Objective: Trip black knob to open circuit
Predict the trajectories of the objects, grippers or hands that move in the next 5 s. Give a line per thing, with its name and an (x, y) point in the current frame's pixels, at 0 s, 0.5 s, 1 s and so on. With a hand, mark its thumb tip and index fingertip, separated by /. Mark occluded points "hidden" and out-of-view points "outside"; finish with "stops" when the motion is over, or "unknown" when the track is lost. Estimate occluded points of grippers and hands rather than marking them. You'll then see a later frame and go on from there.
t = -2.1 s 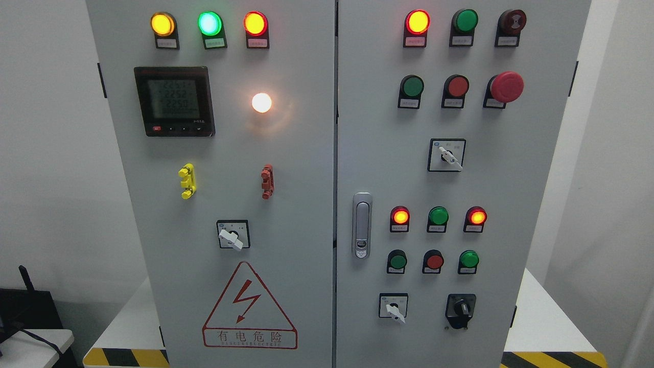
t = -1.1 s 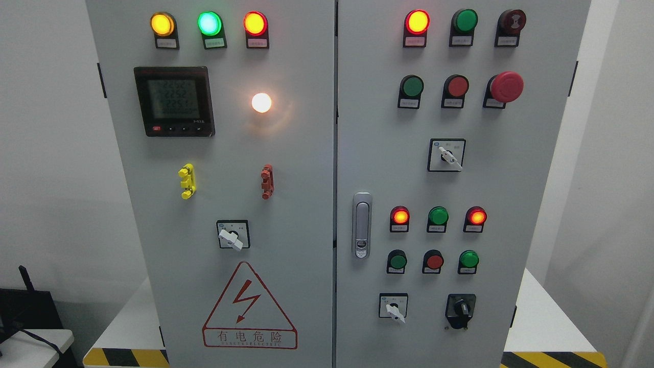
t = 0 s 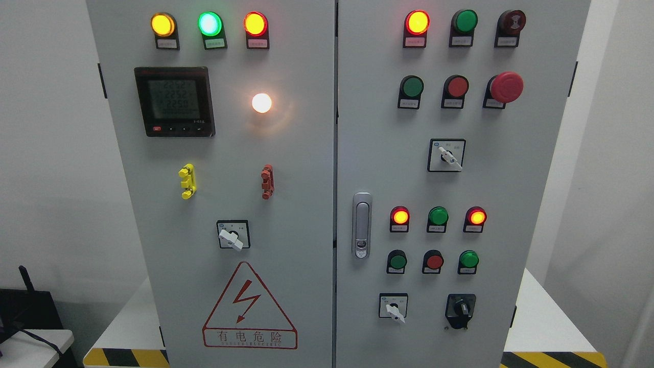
five-fingered robot hand: outside outside outside outside outside outside outside outside (473, 350)/(499, 334) (470, 346)/(494, 331) (464, 340)/(486, 326)

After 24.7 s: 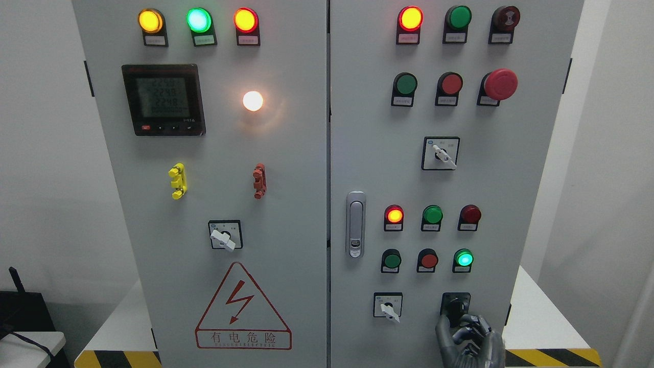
robot's right hand: (441, 334) (441, 334) (443, 334) (444, 334) (445, 334) (446, 334) (446, 335) (445, 336) (447, 335) (451, 335) (455, 335)

